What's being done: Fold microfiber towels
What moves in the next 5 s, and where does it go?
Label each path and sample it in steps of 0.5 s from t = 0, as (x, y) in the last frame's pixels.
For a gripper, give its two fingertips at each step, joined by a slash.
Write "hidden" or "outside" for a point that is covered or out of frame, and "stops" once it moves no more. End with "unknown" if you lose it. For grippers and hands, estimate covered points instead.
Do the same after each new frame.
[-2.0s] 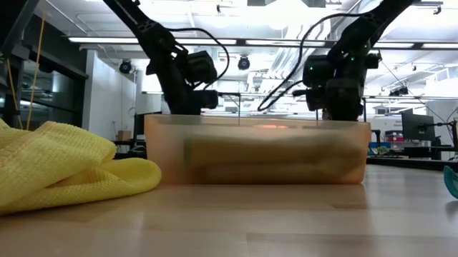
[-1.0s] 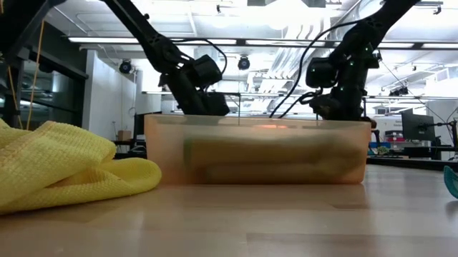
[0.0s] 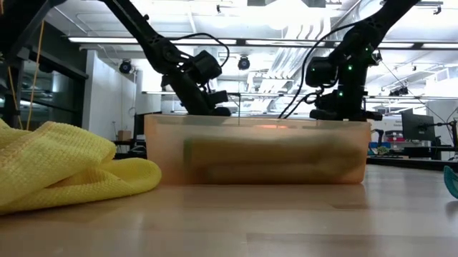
folded yellow towel: hidden hidden hidden hidden (322, 152) (312, 147) (303, 144) (297, 141) (290, 141) (279, 143) hidden
robot's left gripper: (219, 141)/(222, 142) (223, 126)/(228, 125) (226, 126)/(231, 124) (225, 126)/(230, 124) (237, 126)/(241, 126) (245, 122)/(248, 122) (239, 145)/(239, 145) (235, 145)/(235, 145) (238, 167)/(238, 167) stops
robot's right gripper: (335, 150)/(348, 149) (346, 147)/(363, 152) (333, 160)/(353, 169) (341, 168)/(346, 170) (392, 155)/(392, 155) (344, 119)/(344, 119) (344, 119)/(344, 119) (329, 111)/(329, 111) (324, 109)/(324, 109) (282, 114)/(282, 114) (259, 133)/(260, 134)

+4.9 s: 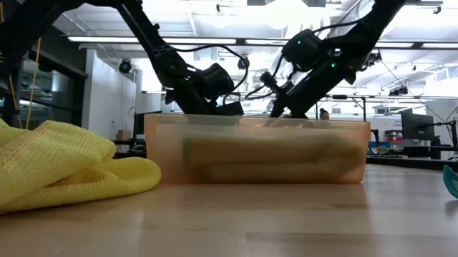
folded yellow towel: hidden hidden hidden hidden hidden hidden (262, 96) (214, 73) (228, 102) (255, 125) (266, 130)
robot's left gripper: (238, 170)/(238, 170) (237, 170)/(237, 170) (237, 170)/(237, 170) (237, 170)/(237, 170) (237, 170)/(237, 170) (219, 110)/(219, 110) (209, 33)/(209, 33) stops
robot's right gripper: (262, 133)/(262, 133) (256, 115)/(265, 128) (312, 135)/(328, 145) (293, 154)/(308, 169) (290, 159)/(302, 171) (302, 137)/(302, 137) (274, 61)/(274, 61) (223, 41)/(223, 41) (242, 93)/(242, 93) (290, 128)/(290, 128) (303, 130)/(303, 130)

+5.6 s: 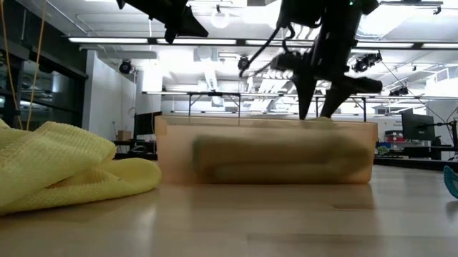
folded yellow towel: (279, 135) (279, 135) (279, 145) stops
grey towel with teal trim: (452, 181) (452, 181) (452, 181) (452, 181) (452, 181) (452, 181) (452, 181) (452, 181) (452, 181) (452, 181) (449, 166)
robot's right gripper: (304, 121)/(320, 125) (283, 97)/(288, 101) (289, 145)/(289, 146) (279, 131)/(279, 131) (393, 86)/(393, 86) outside outside outside outside outside (374, 27)/(374, 27)

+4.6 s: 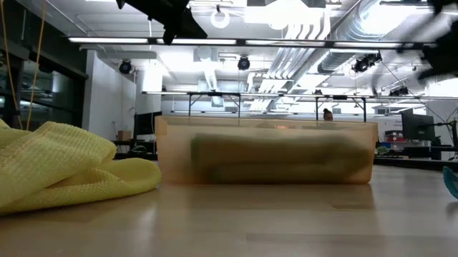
translucent orange bin: (266, 151) (266, 151) (266, 151) (266, 151) (270, 151) (274, 152) stops
yellow microfiber towel: hidden (347, 80) (314, 110) (263, 136) hidden (259, 130) (252, 129) stops
grey towel with teal trim: (452, 181) (448, 162) (447, 158) stops
robot's left gripper: (206, 37)/(206, 37) (207, 37)/(207, 37) (206, 38)/(206, 38) (204, 45)/(204, 45) (205, 38)/(205, 38) (212, 33)/(212, 33) (217, 93)/(218, 93) (217, 129)/(221, 126) (210, 112)/(212, 106) (213, 122)/(218, 123) (216, 129)/(216, 129)
robot's right gripper: outside (366, 19)/(366, 19) (307, 33)/(307, 33) (252, 94)/(252, 94) (292, 141)/(292, 141) (268, 100)/(268, 100) (253, 79)/(253, 79) stops

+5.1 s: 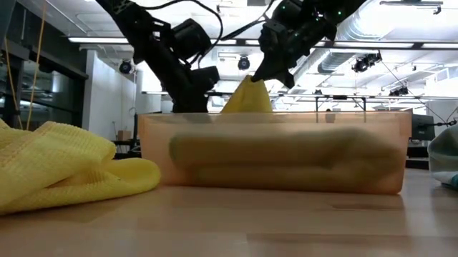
translucent orange bin: (275, 152) (275, 152) (275, 152) (275, 152) (275, 152) (279, 152) (289, 152) (295, 151) stops
folded yellow towel: (283, 145) (283, 145) (283, 145) (283, 145) (283, 145) (288, 145) (299, 146) (306, 146) stops
yellow microfiber towel: (249, 128) (234, 112) (236, 141) hidden hidden hidden hidden hidden hidden hidden hidden
robot's left gripper: (214, 133)/(214, 133) (194, 41)/(194, 41) (215, 111)/(215, 111) (201, 116)/(201, 116) (198, 118)/(198, 118) stops
robot's right gripper: (253, 81)/(253, 81) (264, 73)/(264, 73) (282, 120)/(284, 121) (269, 87)/(271, 94) (227, 113)/(229, 118) (217, 147)/(218, 147) (209, 146)/(209, 146) (215, 163)/(215, 160) (216, 166)/(216, 163) (220, 167)/(220, 165) (224, 169)/(224, 169)

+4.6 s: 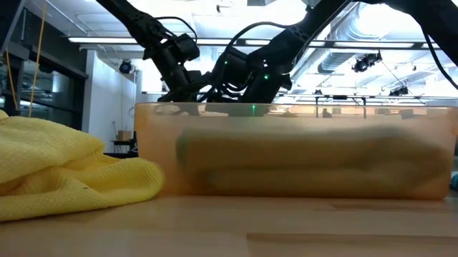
yellow microfiber towel: hidden hidden (240, 127) (243, 114) (243, 112) (243, 122) (247, 126) hidden hidden hidden hidden
robot's left gripper: (198, 118)/(198, 118) (197, 118)/(197, 118) (188, 98)/(188, 98) (187, 56)/(187, 56) (178, 68)/(178, 68) (171, 82)/(171, 82) (151, 120)/(151, 120) (130, 127)/(130, 127) (159, 127)/(159, 127) (169, 133)/(169, 133) (171, 142)/(171, 142)
robot's right gripper: (220, 168)/(220, 166) (229, 167)/(229, 167) (260, 92)/(260, 92) (295, 54)/(295, 54) (303, 66)/(303, 66) (311, 75)/(311, 75) (331, 88)/(331, 88) (354, 112)/(354, 112) (333, 115)/(333, 115) (328, 138)/(328, 138) (325, 143)/(325, 143)

